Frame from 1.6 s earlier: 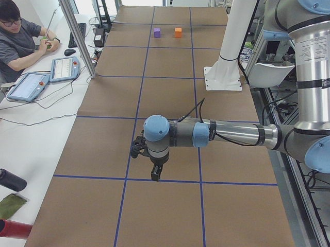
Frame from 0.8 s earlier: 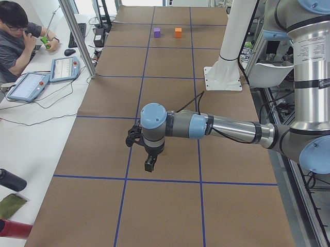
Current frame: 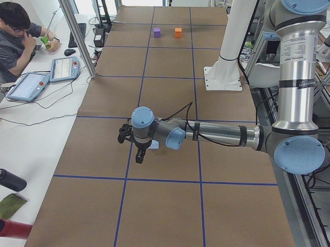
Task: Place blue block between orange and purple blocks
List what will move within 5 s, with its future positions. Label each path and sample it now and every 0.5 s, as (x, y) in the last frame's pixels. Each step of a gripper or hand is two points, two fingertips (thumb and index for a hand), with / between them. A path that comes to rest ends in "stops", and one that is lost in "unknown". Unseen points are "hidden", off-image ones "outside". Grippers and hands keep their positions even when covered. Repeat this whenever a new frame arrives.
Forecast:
light blue block: (153, 142) (153, 142) (153, 141) (151, 134) (149, 126) (148, 118) (157, 88) (161, 78) (164, 76) (165, 76) hidden
blue teach pendant: (28, 86) (28, 86) (28, 86) (29, 86) (29, 86) (29, 87) (32, 90) (36, 92) (40, 94) (45, 95) (47, 94)
seated person's hand, left in image: (26, 36)/(25, 31) (36, 54)/(38, 51) (45, 71)/(50, 70) (35, 75)/(39, 74) (25, 79)/(29, 77) (16, 83)/(20, 81) (17, 88)/(21, 87) (20, 90)/(24, 90) (24, 91)/(28, 91) (31, 86)/(36, 86) (38, 62)/(42, 64)
bystander's hand: outside outside outside outside outside (318, 17)/(321, 20) (309, 24)/(313, 27) (307, 26)/(310, 29) stops
robot's left gripper: (141, 160)/(146, 145) (151, 148)/(153, 134) (156, 146)/(158, 133) (154, 150)/(157, 137) (153, 145)/(154, 137) (148, 122)/(149, 115) (157, 90)/(158, 84) (163, 77)/(163, 72) (165, 77)/(165, 71) (161, 74)/(161, 66) (152, 80)/(155, 71)
robot's right gripper: (169, 7)/(168, 3) (169, 7)/(168, 3) (169, 7)/(168, 3) (169, 7)/(168, 3) (169, 7)/(168, 3) (169, 7)/(168, 3) (169, 7)/(168, 3) (169, 7)/(168, 3) (169, 7)/(168, 3) (169, 7)/(168, 3) (165, 12)/(164, 9)

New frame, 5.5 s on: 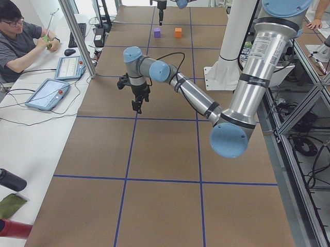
light blue block: hidden hidden (165, 76) (165, 76) (165, 76) (163, 62) (161, 47) (160, 31) (162, 28) (165, 27) (167, 30)
seated person's hand, left in image: (44, 39)/(49, 42) (44, 42)/(48, 45) (43, 46)/(48, 48) (49, 43)/(55, 41) stops
robot's left gripper: (140, 113)/(147, 103) (137, 160)/(147, 145) (149, 183)/(159, 165) (151, 183)/(160, 166) (152, 184)/(161, 166) (152, 184)/(161, 166) (152, 184)/(161, 166) (152, 181)/(160, 163) (152, 180)/(159, 161) (151, 178)/(159, 160) (151, 177)/(159, 159)
robot's right gripper: (160, 26)/(160, 23) (161, 45)/(161, 39) (165, 61)/(164, 55) (165, 75)/(164, 68) (166, 79)/(166, 72) (166, 78)/(165, 73) (160, 58)/(160, 54) (161, 35)/(160, 31) (163, 29)/(163, 26) (166, 31)/(166, 28) (168, 35)/(168, 32)

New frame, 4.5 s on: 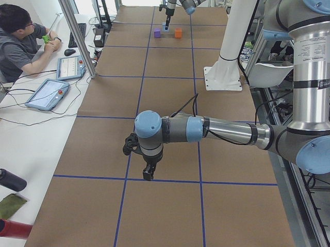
green-handled reacher stick: (52, 29) (52, 29) (52, 28) (51, 28) (51, 27) (49, 25) (46, 24) (45, 24) stops
robot's right gripper: (166, 31)/(166, 29) (168, 35)/(168, 32) (168, 35)/(168, 31) (167, 25)/(166, 21) (169, 7)/(167, 3) (174, 4)/(172, 0) stops

